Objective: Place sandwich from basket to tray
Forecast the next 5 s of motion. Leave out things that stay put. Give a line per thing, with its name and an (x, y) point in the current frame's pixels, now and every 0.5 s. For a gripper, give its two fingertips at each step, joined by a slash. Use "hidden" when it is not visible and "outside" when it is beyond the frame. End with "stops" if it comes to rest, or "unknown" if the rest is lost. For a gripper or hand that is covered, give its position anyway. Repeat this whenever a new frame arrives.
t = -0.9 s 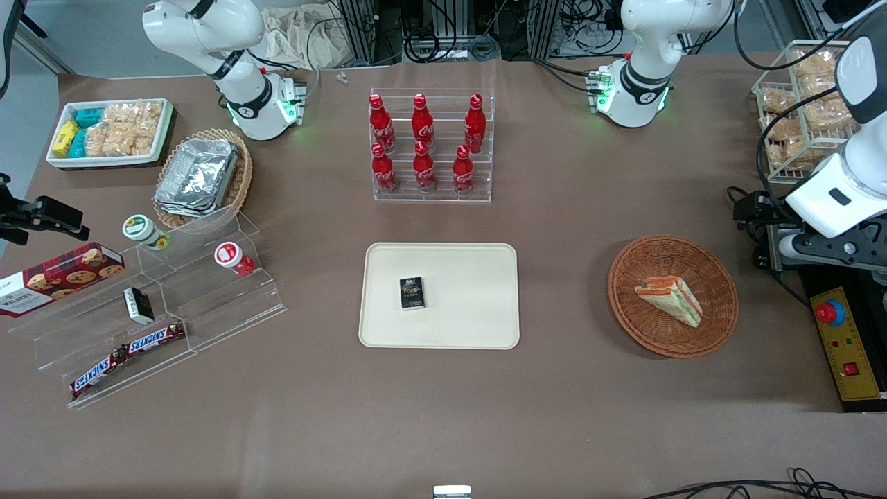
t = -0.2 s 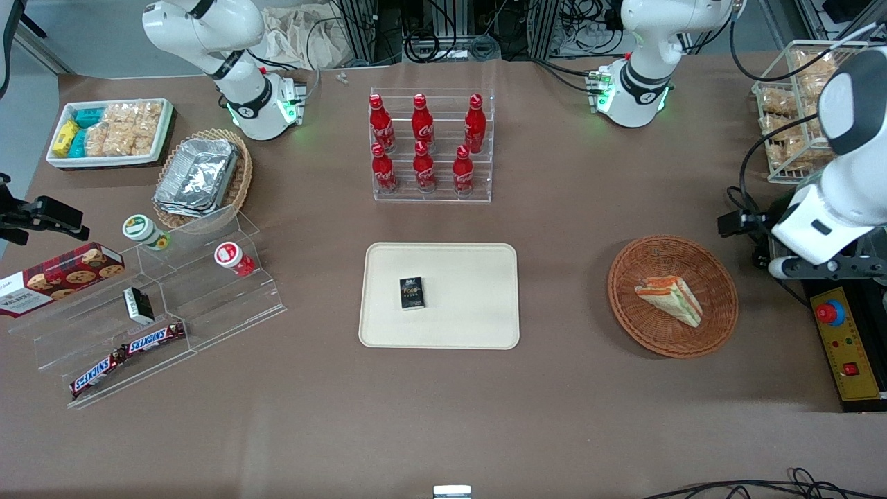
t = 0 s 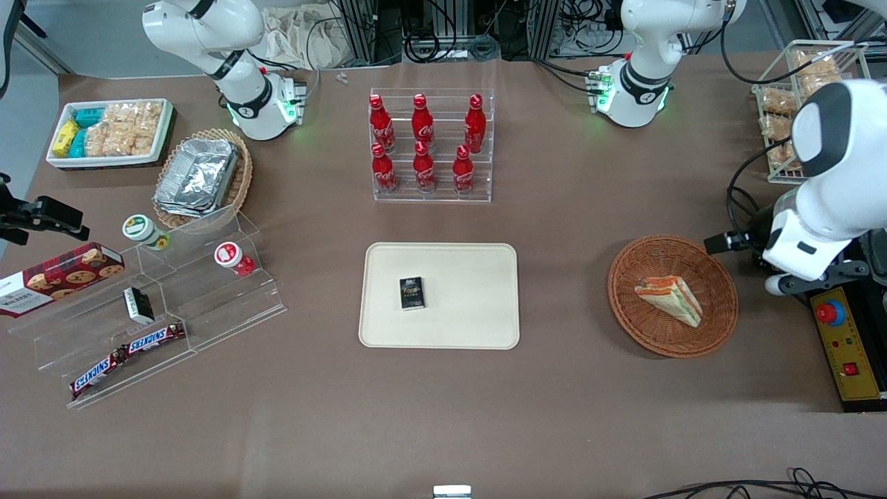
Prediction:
wrapped triangular sandwich: (671, 298) (671, 298) (671, 298) (671, 297) (670, 297) (669, 296) (669, 290) (669, 285) (615, 272) (517, 285) (495, 301)
gripper: (713, 258)/(760, 246) (695, 283)/(720, 253) (682, 292)/(695, 257) (682, 296)/(692, 261) (692, 303)/(701, 265) (677, 312)/(687, 276) (674, 306)/(680, 285) (681, 296)/(684, 288) (613, 264)/(621, 260) (518, 268)/(526, 268) (494, 293)/(501, 293)

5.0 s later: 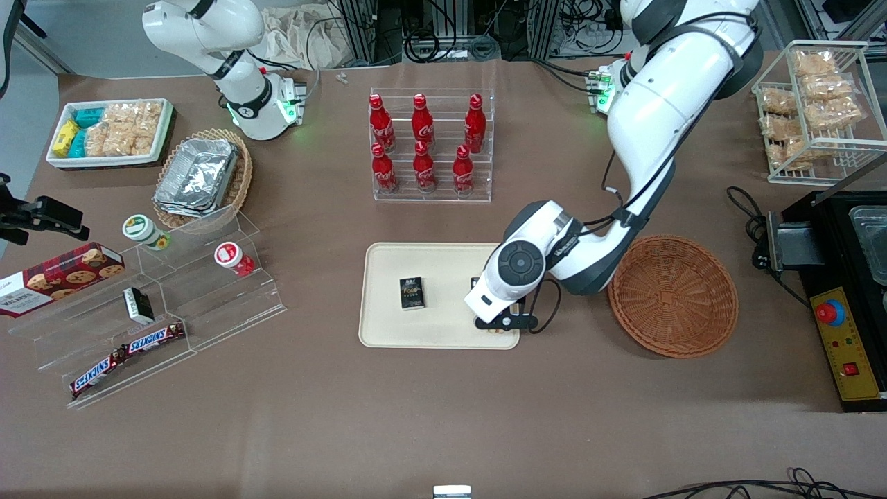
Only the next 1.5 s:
gripper: (494, 292)/(501, 292) (485, 302)/(514, 300) (546, 297)/(590, 290) (638, 249)/(684, 252)

